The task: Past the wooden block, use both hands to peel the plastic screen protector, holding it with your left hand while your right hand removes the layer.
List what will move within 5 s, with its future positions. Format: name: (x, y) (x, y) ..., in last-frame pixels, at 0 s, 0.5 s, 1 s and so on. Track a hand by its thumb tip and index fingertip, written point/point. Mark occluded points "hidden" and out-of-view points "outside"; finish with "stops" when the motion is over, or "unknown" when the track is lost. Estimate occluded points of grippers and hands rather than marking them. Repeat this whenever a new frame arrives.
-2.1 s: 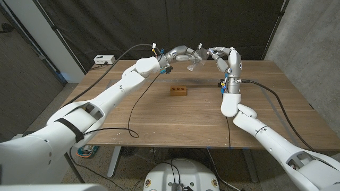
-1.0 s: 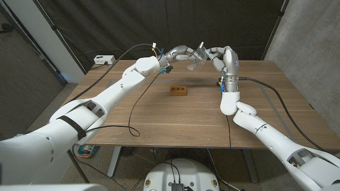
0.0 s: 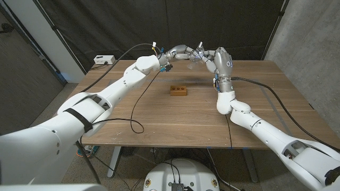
right robot hand: (201, 55)/(200, 54) (199, 56)/(201, 55) (203, 56)/(204, 54) (208, 53)/(210, 51) (213, 50)/(214, 48) (212, 48)/(212, 47) (209, 49)/(208, 47) stops

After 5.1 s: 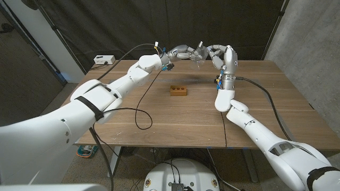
right robot hand: (208, 50)/(207, 48) (206, 51)/(206, 49) (205, 53)/(205, 51) (203, 54)/(204, 52) (202, 56)/(203, 54) (200, 58)/(202, 56) (199, 61)/(200, 59) (198, 61)/(200, 59) (198, 61)/(199, 59) (198, 60)/(200, 58) (199, 59)/(201, 56)

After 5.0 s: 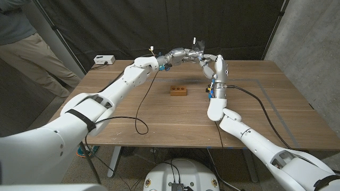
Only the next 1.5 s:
clear plastic screen protector with tabs: (197, 52) (195, 52) (194, 51) (190, 51)
left robot hand: (197, 55)/(201, 54) (195, 55)/(199, 54) (193, 55)/(196, 55) (189, 55)/(193, 55)
right robot hand: (199, 59)/(201, 56) (196, 57)/(205, 48) (194, 55)/(210, 43) (198, 52)/(214, 40)

